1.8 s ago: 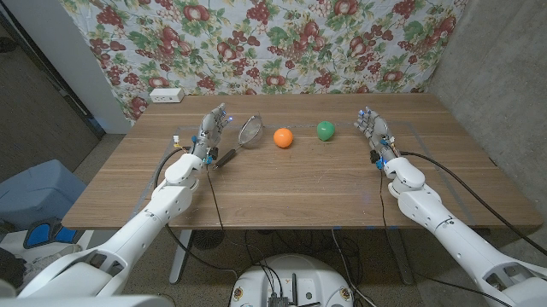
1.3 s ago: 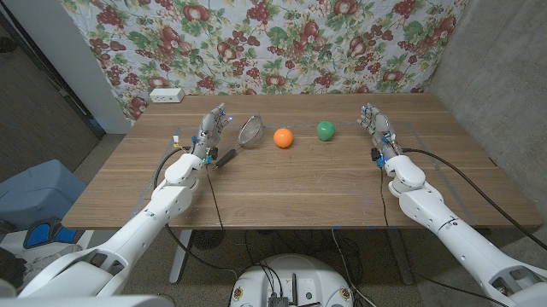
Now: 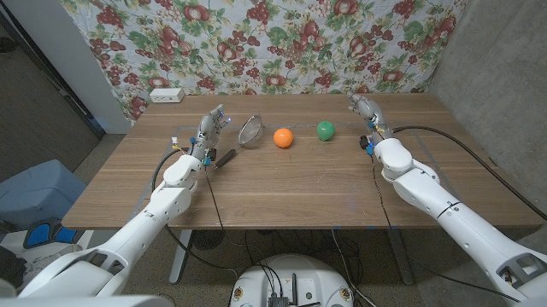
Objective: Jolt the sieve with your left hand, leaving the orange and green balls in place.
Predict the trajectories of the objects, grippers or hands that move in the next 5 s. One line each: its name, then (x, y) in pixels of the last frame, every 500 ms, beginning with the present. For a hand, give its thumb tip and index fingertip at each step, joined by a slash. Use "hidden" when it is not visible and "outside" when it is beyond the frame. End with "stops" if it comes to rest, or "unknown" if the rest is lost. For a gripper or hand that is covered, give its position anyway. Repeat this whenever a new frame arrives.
right robot hand: (352, 99)/(350, 94) (348, 97)/(344, 92) (344, 96)/(340, 91) (339, 94)/(332, 88) (336, 92)/(329, 86) (334, 89)/(326, 84) (331, 87)/(322, 82) (326, 87)/(318, 82) (321, 86)/(313, 82) (314, 86)/(305, 82) (307, 85)/(298, 81)

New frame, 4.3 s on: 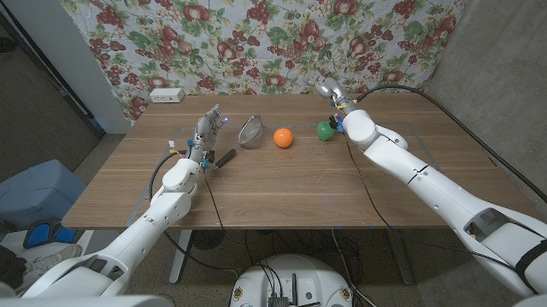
right robot hand: (317, 86)/(309, 82) (309, 85)/(301, 81) (303, 85)/(294, 80) (297, 84)/(289, 79) (292, 84)/(288, 80) (286, 87)/(285, 83) (281, 90)/(282, 87) (276, 95)/(279, 90) (272, 99)/(276, 93) (268, 102)/(273, 96) (265, 105)/(270, 99)

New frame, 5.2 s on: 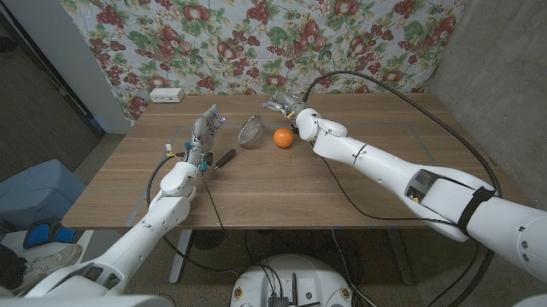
metal sieve with black handle: (242, 141) (242, 141) (242, 141) (242, 141) (242, 141) (243, 141) (247, 141) (250, 140) (252, 139) (254, 134) (256, 130)
right robot hand: (263, 106)/(268, 101) (261, 109)/(266, 105) (261, 111)/(265, 108) (260, 113)/(264, 111) (260, 116)/(263, 114) (259, 117)/(263, 116) (262, 119)/(264, 116) (265, 119)/(266, 116) (266, 118)/(268, 115) (270, 113)/(270, 111) (273, 109)/(273, 107)

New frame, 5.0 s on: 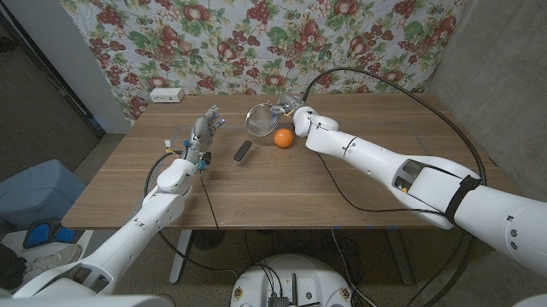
metal sieve with black handle: (256, 130) (256, 125) (253, 120) (253, 118) (253, 115) (252, 112) (251, 109) (251, 108) stops
left robot hand: (215, 115)/(217, 107) (218, 117)/(220, 109) (220, 119)/(223, 112) (225, 121)/(227, 113) (229, 123)/(231, 114) (232, 124)/(235, 117) (236, 125)/(239, 120) (240, 125)/(243, 122) stops
right robot hand: (273, 109)/(273, 107) (272, 105)/(272, 102) (271, 101)/(270, 98) (270, 99)/(269, 96) (269, 96)/(269, 94) (269, 93)/(269, 91) (268, 91)/(269, 88) (267, 89)/(269, 87) stops

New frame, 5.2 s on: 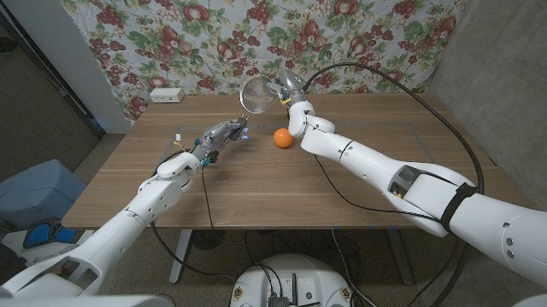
right robot hand: (268, 85)/(270, 83) (266, 84)/(270, 78) (266, 83)/(269, 76) (266, 82)/(267, 74) (271, 80)/(269, 72) (283, 77)/(278, 68) (293, 74)/(286, 65) (305, 77)/(300, 67) (315, 81)/(312, 71) (325, 85)/(322, 75) (335, 88)/(333, 77)

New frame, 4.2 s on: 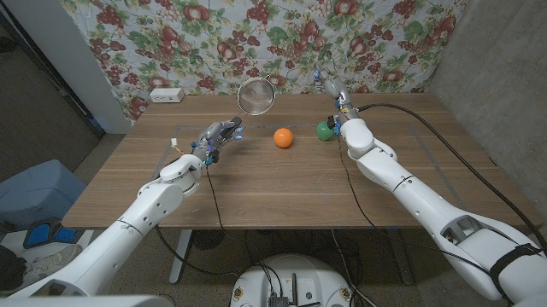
metal sieve with black handle: (249, 105) (247, 109) (246, 113) (246, 117) (246, 112) (250, 101) (256, 93) (259, 91) (252, 96) (246, 108) (245, 116)
left robot hand: (234, 125)/(241, 125) (233, 127)/(239, 128) (231, 129)/(237, 131) (230, 130)/(236, 134) (231, 126)/(236, 129) (233, 118)/(239, 120) (236, 111)/(243, 113) (238, 109)/(246, 110) (234, 114)/(241, 115) (231, 123)/(237, 125) (231, 128)/(236, 131)
right robot hand: (319, 83)/(316, 73) (329, 86)/(327, 76) (340, 89)/(337, 78) (349, 93)/(346, 81) (352, 90)/(353, 79) (352, 88)/(358, 79) (353, 89)/(360, 80) (354, 89)/(362, 80) (354, 90)/(363, 81) stops

